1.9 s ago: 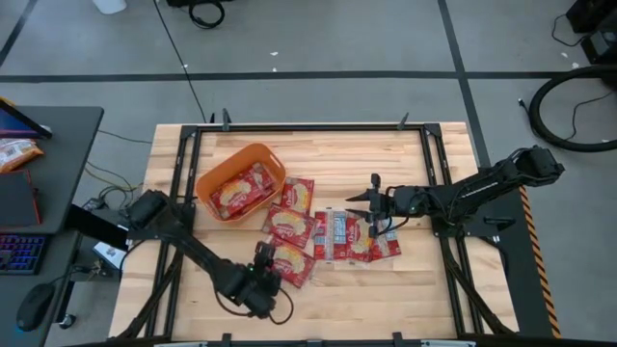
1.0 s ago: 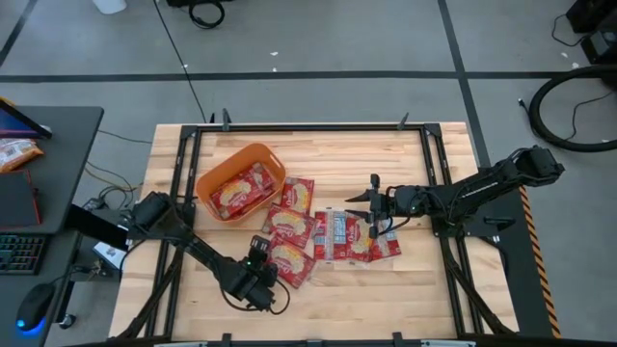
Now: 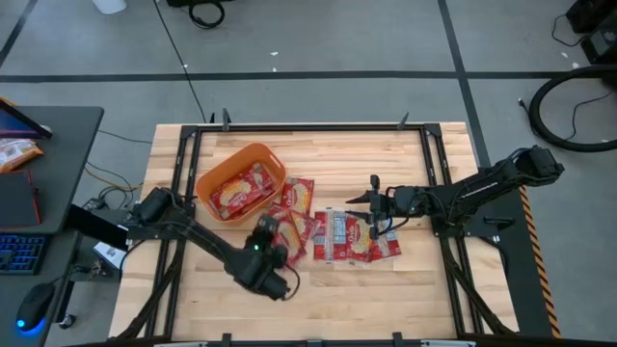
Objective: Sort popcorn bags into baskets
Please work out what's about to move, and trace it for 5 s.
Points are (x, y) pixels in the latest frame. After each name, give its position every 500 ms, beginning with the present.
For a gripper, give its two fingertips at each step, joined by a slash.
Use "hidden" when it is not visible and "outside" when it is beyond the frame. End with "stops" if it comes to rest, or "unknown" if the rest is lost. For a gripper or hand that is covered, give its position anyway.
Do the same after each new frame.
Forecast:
red popcorn bag: (282, 239) (278, 202) (261, 188) (245, 173) (242, 188) stops
red popcorn bag: (289, 226) (289, 226) (289, 226) (289, 226) (289, 226) (289, 226) (289, 226) (289, 225) (286, 225) (287, 229) (274, 216)
robot's left gripper: (268, 227)/(268, 227) (259, 196)/(259, 196) (245, 173)/(245, 173) (221, 183)/(222, 183) (223, 196)/(226, 200) (265, 206)/(267, 210) (281, 227)/(281, 238) (277, 230)/(275, 241) (275, 232)/(275, 234) (278, 232)/(278, 232) (267, 207)/(267, 207)

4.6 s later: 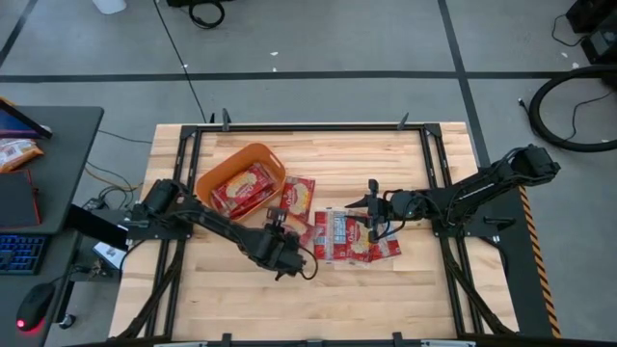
red popcorn bag: (287, 230) (270, 213) (253, 195) (244, 185) stops
robot's left gripper: (279, 229)/(279, 229) (265, 204)/(265, 204) (238, 181)/(238, 181) (224, 183)/(224, 184) (248, 188)/(253, 195) (288, 212)/(290, 220) (302, 211)/(303, 222) (308, 207)/(312, 220) (293, 212)/(296, 222) (285, 223)/(285, 225) (290, 221)/(290, 221)

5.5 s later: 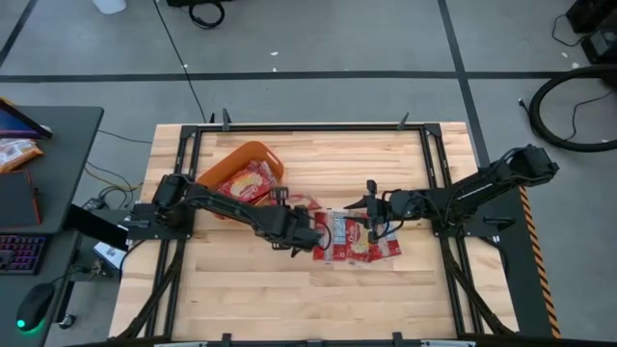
red popcorn bag: (292, 209) (269, 196) (250, 185) (246, 182) stops
red popcorn bag with white label: (331, 235) (331, 235) (331, 235) (331, 235) (331, 235) (331, 235) (325, 235) (298, 232) (289, 227) stops
robot's left gripper: (284, 210)/(284, 210) (260, 192)/(260, 192) (232, 173)/(232, 173) (222, 162)/(222, 162) (239, 196)/(240, 198) (295, 217)/(297, 227) (327, 239)/(328, 249) (301, 238)/(301, 247) (301, 235)/(306, 250) (291, 239)/(293, 248) (288, 242)/(288, 243)

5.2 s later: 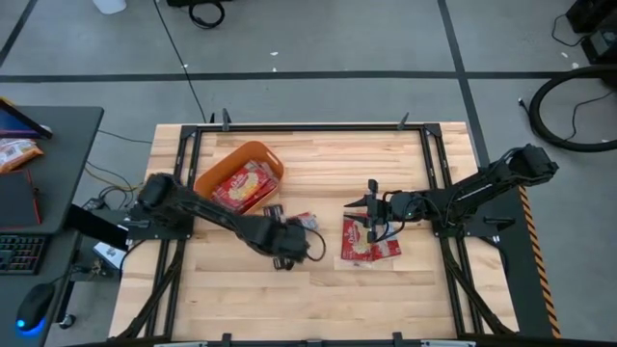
red popcorn bag with white label: (291, 230) (275, 215) (258, 200) (242, 185) stops
red popcorn bag: (358, 237) (358, 237) (358, 237) (358, 237) (358, 237) (356, 237) (346, 235) (329, 222) (300, 202) (267, 186) (237, 172)
robot's left gripper: (287, 236)/(287, 236) (251, 191)/(251, 191) (231, 185)/(231, 185) (262, 189)/(266, 200) (282, 203)/(284, 215) (282, 209)/(284, 221) (283, 217)/(285, 229) (288, 218)/(290, 232) (263, 200)/(267, 214) (236, 178)/(242, 193) (230, 170)/(236, 185)
robot's right gripper: (344, 215)/(344, 207) (344, 215)/(344, 207) (344, 218)/(344, 209) (353, 228)/(353, 220) (378, 240)/(372, 231) (372, 243)/(364, 237) (361, 240)/(361, 240) (343, 228)/(343, 228) (315, 200)/(315, 200) (282, 190)/(282, 190) (252, 170)/(252, 169)

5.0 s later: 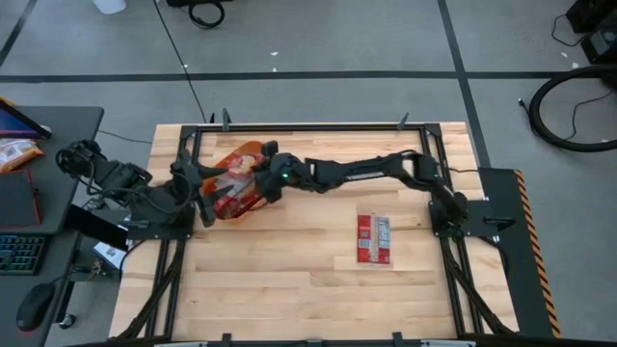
red popcorn bag with white label: (373, 239) (373, 239) (373, 239) (372, 239) (371, 239) (368, 240) (354, 243) (334, 238) (304, 220) (272, 200) (247, 185)
robot's left gripper: (230, 170)/(236, 185) (231, 173)/(238, 187) (232, 175)/(238, 190) (247, 184)/(254, 199) (250, 184)/(257, 198) (252, 187)/(258, 202) (260, 201)/(264, 216) (263, 205)/(267, 220) (261, 204)/(265, 219) (245, 182)/(250, 197) (241, 178)/(246, 194)
robot's right gripper: (252, 170)/(252, 169) (277, 186)/(275, 179) (349, 230)/(344, 223) (395, 242)/(390, 234) (392, 241)/(384, 234) (386, 242)/(383, 240) (375, 246)/(374, 245) (349, 235)/(349, 235) (318, 206)/(318, 206) (283, 188)/(283, 188) (255, 160)/(255, 160)

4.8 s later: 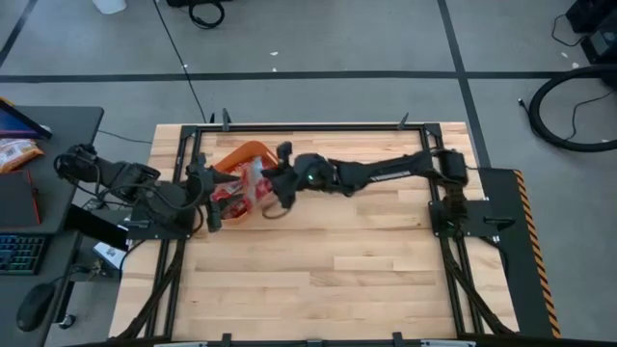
red popcorn bag with white label: (252, 186) (240, 183) (239, 183) (238, 184) (238, 184) (239, 185) stops
robot's left gripper: (242, 178)/(246, 194) (241, 178)/(246, 194) (241, 185)/(245, 200) (239, 196)/(245, 210) (227, 184)/(236, 192) (229, 179)/(239, 185) (243, 175)/(245, 186) (247, 172)/(248, 182) (268, 198)/(268, 208) (257, 193)/(257, 204) (246, 198)/(246, 208)
robot's right gripper: (262, 171)/(262, 171) (252, 170)/(252, 170) (257, 182)/(257, 175) (303, 197)/(302, 191) (325, 200)/(324, 194) (338, 211)/(338, 205) (343, 215)/(342, 209) (339, 216)/(339, 210) (354, 198)/(354, 192) (369, 188)/(369, 183) (374, 190)/(375, 185)

